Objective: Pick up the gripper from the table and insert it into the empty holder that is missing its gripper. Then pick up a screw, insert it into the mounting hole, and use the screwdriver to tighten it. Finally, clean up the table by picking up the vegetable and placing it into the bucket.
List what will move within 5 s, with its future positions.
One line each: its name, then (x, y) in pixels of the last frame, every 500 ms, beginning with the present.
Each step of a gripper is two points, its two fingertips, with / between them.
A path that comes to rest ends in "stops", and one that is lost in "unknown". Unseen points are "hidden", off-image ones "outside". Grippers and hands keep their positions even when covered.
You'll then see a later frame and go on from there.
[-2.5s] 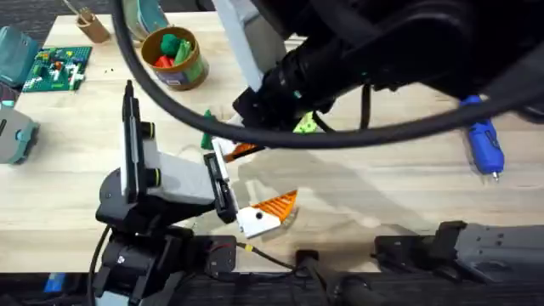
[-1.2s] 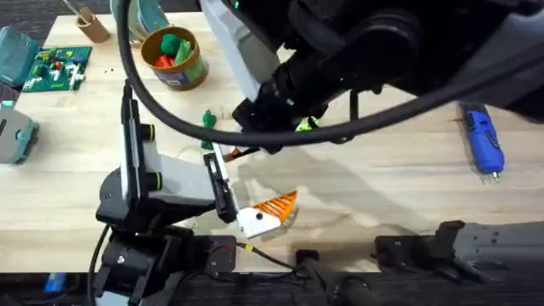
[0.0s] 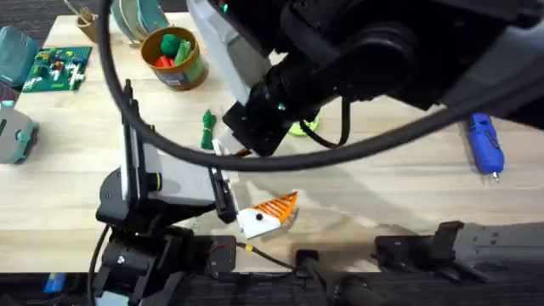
left gripper: (275, 144)/(298, 191) (275, 144)/(298, 191) (275, 145)/(298, 193) (275, 145)/(298, 193) (275, 145)/(298, 193) (275, 145)/(298, 193) (275, 146)/(298, 194) (276, 146)/(298, 194) (277, 146)/(298, 194) (281, 153)/(294, 184) (286, 167)/(287, 168)
right gripper: (235, 144)/(234, 142) (235, 144)/(234, 142) (236, 145)/(235, 143) (236, 145)/(235, 143) (236, 145)/(234, 142) (236, 145)/(234, 142) (236, 145)/(234, 142) (237, 142)/(235, 139) (238, 134)/(236, 129) (261, 106)/(262, 92) (300, 65)/(304, 37)

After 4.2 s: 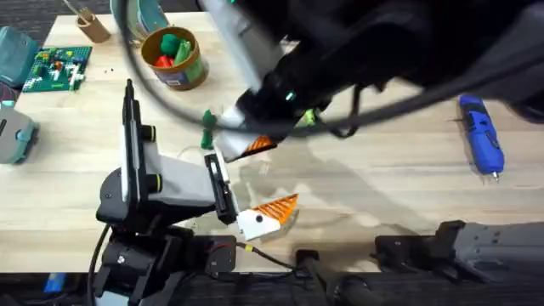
left gripper: (277, 145)/(298, 194) (283, 159)/(291, 178) (286, 167)/(287, 168) stops
right gripper: (238, 131)/(236, 125) (277, 89)/(279, 70) (346, 62)/(372, 46) (458, 60)/(501, 62) (517, 73)/(542, 80) (500, 90)/(542, 98) (485, 100)/(533, 107) (472, 112)/(517, 117) (465, 115)/(510, 118) (459, 118)/(504, 119) (453, 123)/(498, 122)

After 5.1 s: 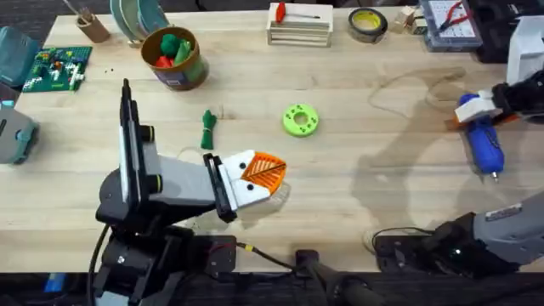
blue electric screwdriver: (482, 136) (483, 136) (479, 136) (487, 117) (521, 84) (504, 90) (486, 96) (458, 88) (422, 71) (383, 54) (323, 47)
right gripper: (452, 124)/(497, 122) (460, 120)/(493, 120) (461, 119)/(491, 121) (473, 99)/(502, 104) (521, 41)/(542, 51) (508, 51)/(529, 49) (494, 61)/(515, 47) (464, 57)/(487, 37) (423, 44)/(451, 23) (378, 33)/(412, 8) (308, 35)/(347, 1)

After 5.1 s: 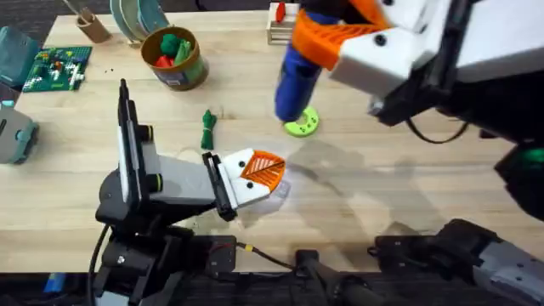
blue electric screwdriver: (310, 47) (261, 59) (240, 73) (231, 80) (230, 81) (230, 82) (230, 82) (230, 82) (230, 82) (232, 85) (249, 70)
right gripper: (293, 36)/(333, 0) (239, 65)/(274, 13) (217, 78)/(251, 30) (208, 83)/(241, 37) (207, 84)/(240, 38) (207, 84)/(239, 39) (207, 84)/(239, 39) (207, 84)/(239, 39) (208, 84)/(240, 39) (211, 88)/(242, 43) (228, 67)/(264, 26)

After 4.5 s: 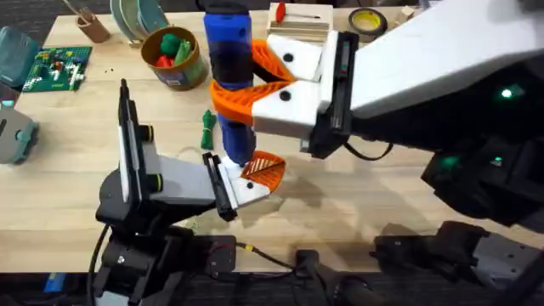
blue electric screwdriver: (232, 85) (249, 70) (266, 56) (298, 50) (333, 61) hidden hidden (345, 70) stops
small black screw: (241, 164) (241, 164) (241, 164) (241, 164) (241, 164) (241, 164) (241, 164) (241, 164) (237, 149) (236, 148) (233, 143)
left gripper: (285, 161)/(286, 162) (285, 161)/(286, 162) (285, 161)/(286, 162) (285, 161)/(286, 162) (285, 161)/(286, 162) (285, 161)/(286, 162) (285, 161)/(286, 162) (285, 161)/(286, 162) (278, 148)/(292, 178) (278, 148)/(292, 179) (275, 142)/(293, 179)
right gripper: (211, 88)/(242, 43) (228, 67)/(264, 26) (245, 46)/(285, 10) (278, 43)/(308, 11) (319, 65)/(331, 42) (332, 76)/(338, 57) (326, 81)/(340, 49) (316, 86)/(347, 33) (330, 54)/(372, 15) (345, 49)/(395, 17) (352, 71)/(402, 41)

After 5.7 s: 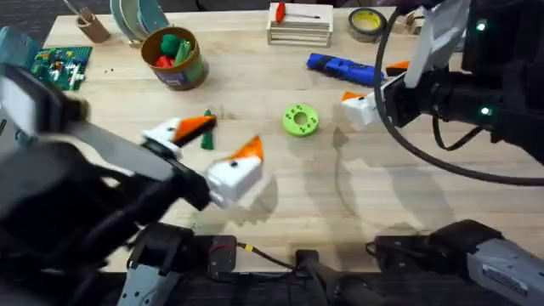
green toy asparagus bundle: (208, 130) (208, 130) (208, 130) (208, 130) (209, 130) (197, 98) (173, 42) (165, 37) (163, 46) (162, 54) (161, 59)
left gripper: (216, 119)/(258, 135) (194, 122)/(249, 130) (173, 124)/(239, 124) (178, 131)/(240, 130) (192, 133)/(226, 132) (192, 100)/(202, 100) (168, 43)/(178, 43) (148, 29)/(166, 31) (115, 18)/(155, 24) (83, 7)/(143, 17) (64, 0)/(136, 13)
right gripper: (343, 96)/(385, 69) (342, 97)/(385, 70) (342, 98)/(385, 71) (342, 98)/(385, 71) (342, 99)/(385, 71) (342, 99)/(385, 71) (342, 99)/(385, 71) (345, 95)/(390, 67) (354, 87)/(401, 57) (362, 80)/(413, 47) (367, 75)/(420, 41)

